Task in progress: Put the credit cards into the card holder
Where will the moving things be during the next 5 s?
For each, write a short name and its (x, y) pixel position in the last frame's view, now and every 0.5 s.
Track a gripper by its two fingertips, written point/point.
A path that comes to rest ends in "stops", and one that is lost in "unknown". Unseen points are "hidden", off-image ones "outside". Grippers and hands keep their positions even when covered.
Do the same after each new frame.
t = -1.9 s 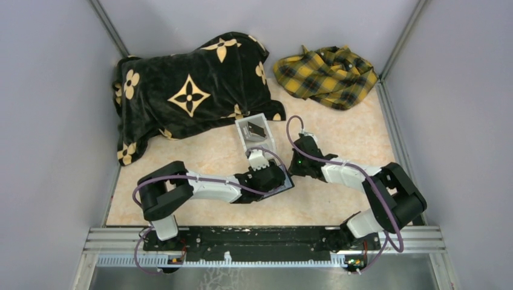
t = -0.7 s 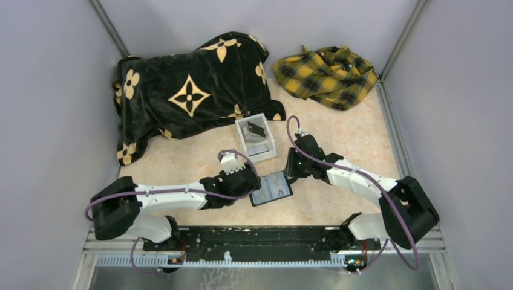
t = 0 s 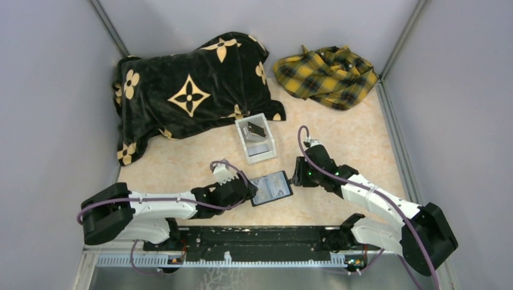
black card holder: (271, 188) (271, 188) (271, 187) (272, 186) (265, 190) (258, 194) (260, 195) (260, 195) hidden (261, 195) (261, 195)
robot's left gripper: (242, 194)/(256, 187) (248, 193)/(261, 186) (249, 192)/(263, 186) (249, 191)/(263, 185) (246, 193)/(255, 188) (243, 194)/(247, 192) (243, 194)/(246, 193) (241, 195)/(243, 194) (233, 196)/(234, 195) (227, 191)/(230, 189) (248, 176)/(257, 173)
robot's right gripper: (292, 180)/(300, 180) (293, 181)/(301, 182) (293, 179)/(295, 179) (290, 173)/(290, 173) (272, 178)/(273, 178) (253, 188)/(254, 188) (246, 195)/(249, 194) (243, 199)/(251, 195) (234, 208)/(242, 203) (241, 192)/(256, 185) (265, 183)/(282, 181)

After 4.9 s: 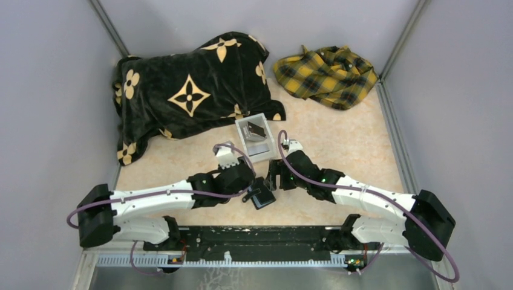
black card holder: (261, 195) (261, 195) (262, 194) (264, 193) (266, 191) (272, 181) hidden (269, 182) stops
robot's left gripper: (244, 175)/(254, 173) (254, 185)/(259, 184) (251, 192)/(255, 192) (255, 192)/(258, 192) (254, 191)/(259, 189) (241, 180)/(256, 176) (223, 192)/(237, 186) (216, 200)/(228, 192) (216, 200)/(228, 192) (222, 190)/(235, 181) (229, 193)/(246, 187)
robot's right gripper: (264, 182)/(281, 179) (264, 190)/(279, 188) (261, 191)/(276, 190) (260, 190)/(268, 190) (266, 191)/(268, 191) (274, 172)/(276, 171) (277, 177)/(279, 176) (268, 182)/(272, 180) (261, 189)/(273, 183) (255, 190)/(270, 182) (279, 166)/(293, 164)

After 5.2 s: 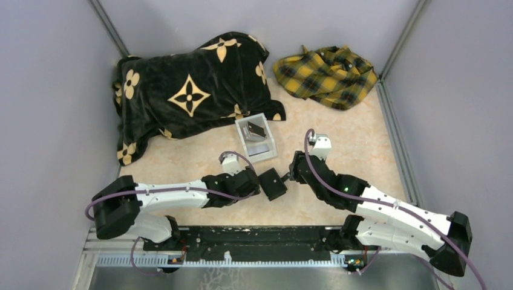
robot's left gripper: (241, 190)/(258, 185) (250, 186)/(267, 183) (252, 185)/(267, 182) (253, 183)/(268, 180) (254, 182)/(269, 179) (256, 182)/(270, 178) (257, 182)/(269, 179) (258, 182)/(264, 180) stops
robot's right gripper: (291, 165)/(304, 165) (289, 178)/(300, 178) (287, 173)/(296, 173) (287, 172)/(294, 172) (288, 172)/(290, 172) (288, 172)/(289, 172) (287, 172)/(288, 172) (285, 175)/(285, 175) (277, 178)/(278, 178) stops

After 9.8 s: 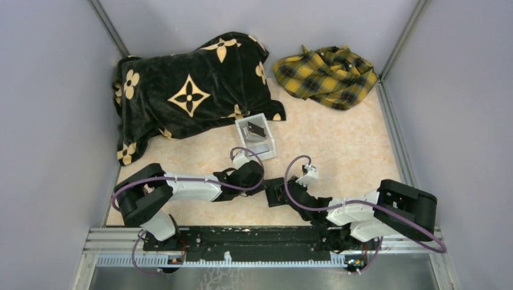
black card holder: (277, 192) (279, 194) (280, 194) (284, 194) (288, 195) stops
robot's left gripper: (265, 186)/(268, 185) (260, 189)/(271, 184) (259, 197)/(267, 195) (265, 198)/(273, 196) (267, 197)/(275, 195) (268, 197)/(277, 194) stops
robot's right gripper: (277, 188)/(277, 188) (278, 188)/(278, 188) (281, 189)/(281, 189) (283, 188)/(284, 188) (285, 188)/(289, 188) (284, 184)/(290, 184) (291, 182)/(297, 182) (299, 188)/(305, 188) (297, 188)/(304, 188) stops

